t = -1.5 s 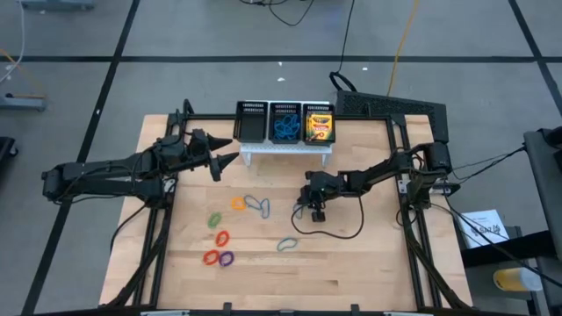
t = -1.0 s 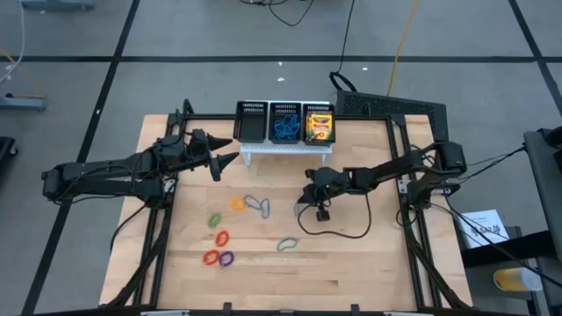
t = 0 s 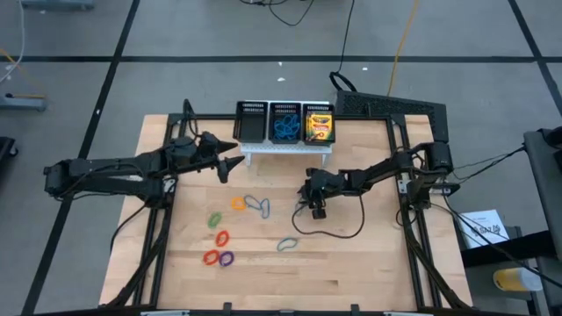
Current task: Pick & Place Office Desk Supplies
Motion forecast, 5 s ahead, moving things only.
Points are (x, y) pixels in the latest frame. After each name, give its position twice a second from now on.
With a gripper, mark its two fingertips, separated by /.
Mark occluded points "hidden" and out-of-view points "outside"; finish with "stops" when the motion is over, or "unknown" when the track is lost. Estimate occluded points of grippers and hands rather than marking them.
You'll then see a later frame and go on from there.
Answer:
blue rubber band: (299, 209) (295, 206) (292, 203) (290, 195) (289, 167) (288, 139) (288, 123) stops
robot's left gripper: (238, 145)/(245, 157) (241, 143)/(247, 155) (241, 143)/(247, 155) (241, 143)/(247, 155) (241, 144)/(248, 155) (241, 144)/(248, 155) (241, 144)/(248, 155) (241, 145)/(248, 155) (242, 148)/(248, 158) (250, 172)/(252, 185) (258, 198)/(259, 212)
robot's right gripper: (298, 200)/(298, 191) (303, 201)/(303, 200) (297, 198)/(297, 198) (292, 192)/(292, 192) (286, 181)/(286, 181) (282, 144)/(282, 144) (290, 120)/(290, 120) (290, 121)/(293, 113) (295, 158)/(294, 148) (316, 181)/(314, 171) (326, 182)/(324, 172)

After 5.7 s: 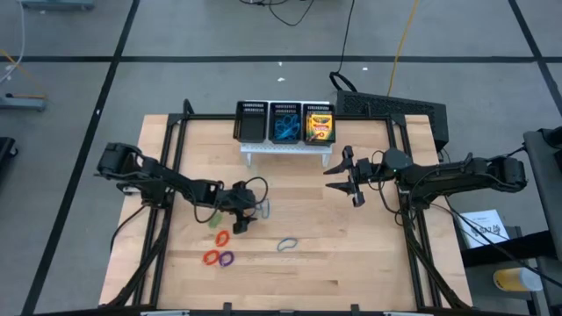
blue rubber band: (253, 202) (253, 202) (254, 203) (254, 203) hidden hidden hidden hidden hidden (286, 124) (287, 124)
robot's left gripper: (255, 205)/(256, 220) (255, 207)/(256, 216) (255, 210)/(256, 213) (256, 211)/(256, 212) (264, 205)/(264, 205) (272, 183)/(273, 184) (272, 163)/(272, 163) (267, 136)/(268, 136) (281, 121)/(282, 121) (287, 119)/(288, 120) (287, 119)/(289, 122)

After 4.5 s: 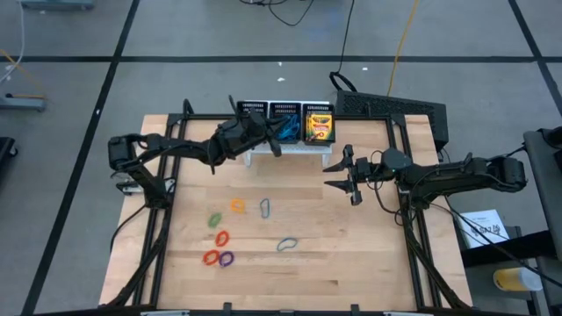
blue rubber band: (287, 244) (287, 244) (287, 244) (287, 244) (287, 244) (287, 244) (287, 244) (288, 244) (290, 243) (292, 243) (289, 226)
robot's left gripper: (287, 119)/(288, 120) (287, 119)/(289, 122) (282, 117)/(289, 125) (281, 130)/(288, 141) (267, 135)/(275, 147) (255, 146)/(262, 159) (252, 154)/(258, 165) stops
robot's right gripper: (325, 180)/(323, 170) (325, 180)/(323, 170) (325, 180)/(323, 170) (325, 180)/(323, 170) (313, 195)/(311, 186) (293, 231)/(292, 221) (292, 241)/(291, 231) (294, 242)/(293, 237) (293, 239)/(293, 238) (291, 235)/(291, 235) (290, 222)/(290, 222)

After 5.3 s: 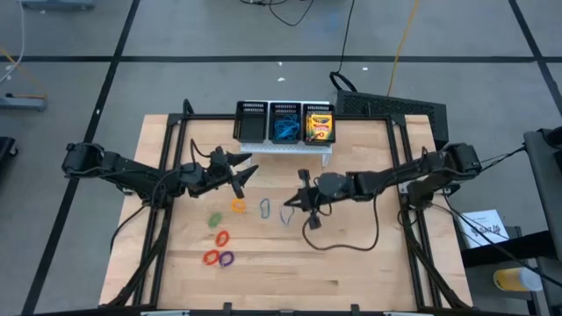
blue rubber band: (286, 215) (280, 174) (283, 143) (284, 131) stops
robot's left gripper: (252, 154)/(259, 166) (252, 154)/(259, 166) (252, 154)/(259, 166) (252, 154)/(259, 166) (252, 154)/(259, 166) (253, 155)/(259, 165) (256, 172)/(262, 182) (264, 194)/(269, 205) (260, 194)/(266, 205) (259, 201)/(261, 206) (264, 204)/(264, 205)
robot's right gripper: (285, 204)/(285, 204) (278, 164)/(278, 164) (286, 125)/(286, 125) (290, 119)/(290, 118) (290, 123)/(294, 113) (308, 143)/(310, 134) (324, 152)/(327, 143) (334, 156)/(337, 146) stops

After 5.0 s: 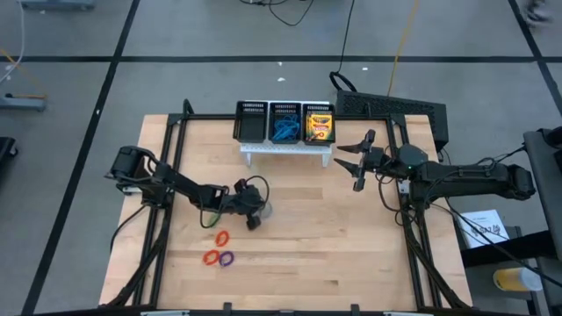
blue rubber band: (266, 210) (272, 194) (275, 160) (278, 138) (283, 132) (288, 126) stops
robot's left gripper: (264, 204)/(264, 205) (273, 188)/(273, 188) (275, 154)/(275, 154) (276, 130)/(276, 130) (285, 119)/(285, 119) (287, 113)/(288, 113) (283, 111)/(288, 117) (269, 117)/(276, 128) (229, 169)/(237, 179) (230, 192)/(238, 200) (228, 195)/(235, 204)
robot's right gripper: (336, 157)/(338, 147) (339, 160)/(341, 151) (341, 169)/(342, 160) (344, 172)/(346, 164) stops

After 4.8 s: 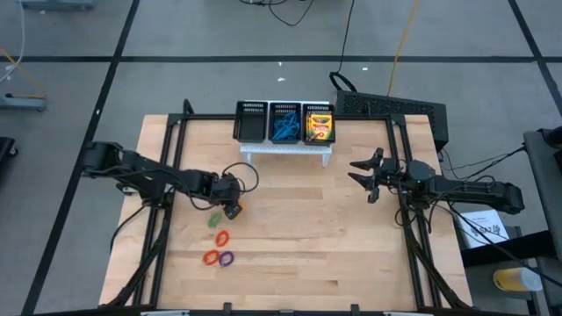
orange hair tie: (238, 205) (238, 205) (239, 203) (244, 196) (247, 174) (247, 143) (247, 120) (250, 114) (251, 113) (252, 118) (252, 119)
robot's left gripper: (228, 195)/(236, 204) (229, 196)/(234, 203) (232, 198)/(233, 199) (241, 189)/(241, 190) (244, 168)/(245, 169) (245, 132)/(246, 133) (240, 110)/(241, 111) (245, 108)/(246, 109) (245, 108)/(247, 109) (241, 106)/(250, 112) (231, 130)/(236, 140)

